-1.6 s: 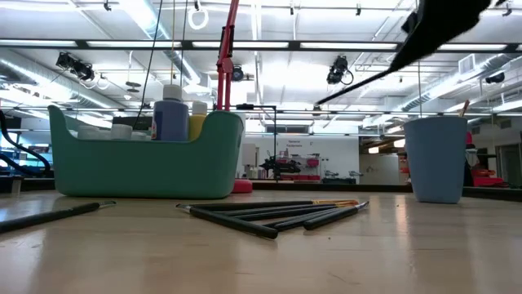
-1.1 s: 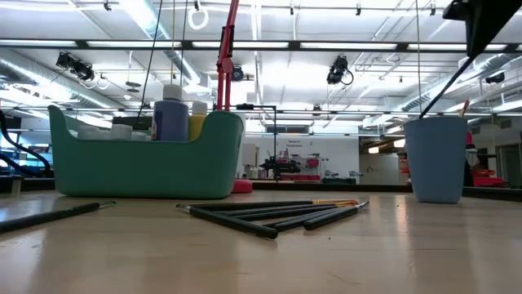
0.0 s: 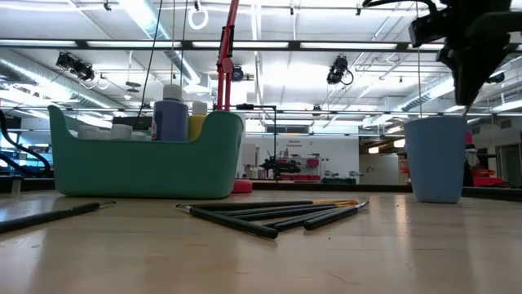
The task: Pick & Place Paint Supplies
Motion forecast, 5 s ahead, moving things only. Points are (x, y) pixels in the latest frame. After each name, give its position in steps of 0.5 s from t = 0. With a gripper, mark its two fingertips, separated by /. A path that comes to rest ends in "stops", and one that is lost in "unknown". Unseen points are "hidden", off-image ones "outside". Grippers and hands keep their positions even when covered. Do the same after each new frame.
black paintbrush with dark bristles: (458, 123) (454, 132) (449, 141) (445, 150) stops
robot's right gripper: (463, 105)/(460, 105) (432, 93)/(428, 92) (345, 41)/(339, 48) (328, 96)/(315, 106) (309, 174)/(299, 175) (304, 205)/(296, 201) (303, 203)/(294, 198) (294, 191)/(286, 187) (303, 208)/(295, 204) (306, 212)/(305, 212) (302, 182)/(301, 182)

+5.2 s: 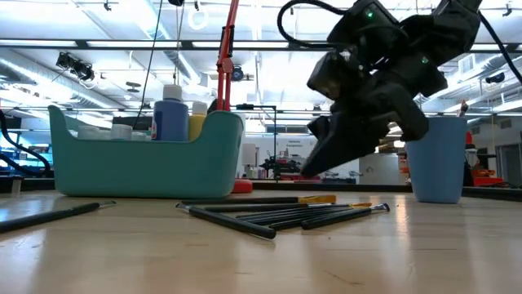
wide paintbrush with gold ferrule: (259, 201) (256, 201) (254, 202) (252, 201) (260, 174) (326, 122) (397, 85) (457, 70) (450, 103) (439, 137) (440, 144)
robot's right gripper: (303, 174)/(303, 174) (281, 152)/(276, 151) (264, 209)/(260, 203) (259, 222)/(258, 221) (258, 176)/(257, 176) (287, 96)/(285, 97) (398, 84)/(395, 84) (464, 64)/(461, 64) (461, 99)/(458, 99) (436, 124)/(429, 123) (421, 118)/(407, 113)

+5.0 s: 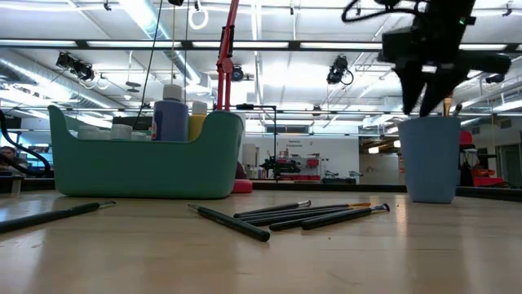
black paintbrush with silver ferrule: (272, 209) (272, 209) (272, 209) (272, 209) (269, 209) (269, 185) (270, 155) (302, 131) (365, 112) (397, 103) (414, 94)
robot's right gripper: (421, 118)/(407, 113) (337, 30)/(325, 34) (310, 40)/(291, 47) (290, 162)/(269, 161) (280, 214)/(266, 210) (272, 212)/(270, 211) (263, 166)/(262, 166) (295, 140)/(294, 140) (374, 115)/(373, 114) (400, 100)/(399, 100) (412, 100)/(411, 99)

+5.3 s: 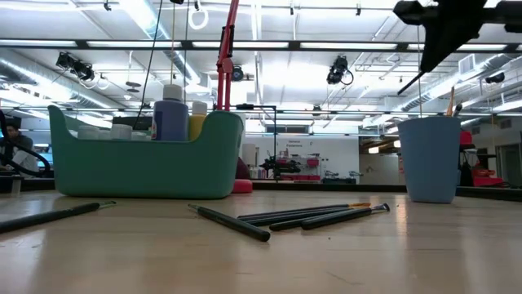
black paintbrush with silver ferrule: (423, 73) (438, 95) (437, 114) (437, 134) (436, 145) stops
robot's left gripper: outside outside outside outside outside outside outside outside outside (218, 46)/(226, 37) (98, 111)/(110, 103)
robot's right gripper: (424, 70)/(423, 70) (439, 91)/(438, 91) (425, 113)/(424, 113) (423, 115)/(411, 112) (387, 76)/(380, 74) (331, 44)/(325, 45) (311, 30)/(305, 33) (303, 28)/(298, 30) (298, 13)/(294, 15) (297, 8)/(293, 10) (297, 9)/(293, 10)

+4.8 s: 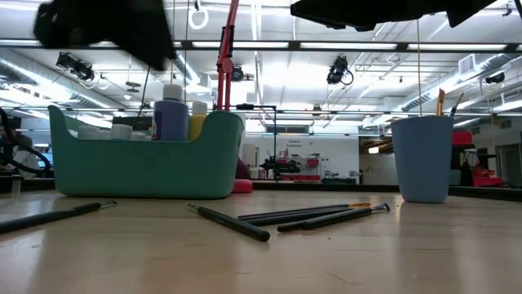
long black fine-tipped paintbrush: (47, 217) (47, 217) (19, 215) (24, 201) (24, 201) (24, 201) (27, 199) (35, 196) (51, 194) (55, 194) (41, 194)
green caddy with paint bottles: (147, 158) (147, 158) (147, 158) (147, 158) (147, 158) (147, 158) (147, 158) (147, 158) (149, 159) (157, 159) (162, 159)
robot's left gripper: (168, 73)/(178, 63) (57, 168)/(73, 168) (93, 206)/(109, 206) (58, 179)/(70, 182) (12, 102)/(19, 101) outside outside (37, 153)/(40, 157) (42, 177)/(46, 181) (57, 182)/(61, 187) (35, 194)/(39, 198)
robot's right gripper: (297, 8)/(293, 9) (296, 5)/(292, 6) outside (291, 2)/(288, 4) (290, 3)/(287, 5) (290, 3)/(287, 4) (290, 2)/(287, 3) outside outside outside outside

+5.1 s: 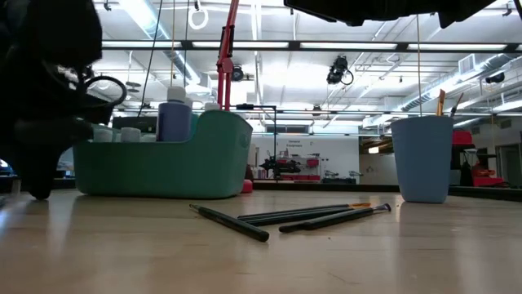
long black fine-tipped paintbrush: (38, 194) hidden hidden hidden hidden hidden (23, 203) (24, 203) (33, 204) (60, 207) (106, 217)
robot's left gripper: (37, 194)/(41, 197) (87, 129)/(97, 126) outside outside outside outside (28, 218)/(42, 219) (48, 216)/(61, 217) (60, 214)/(62, 214) (115, 176)/(116, 176) (179, 152)/(181, 151)

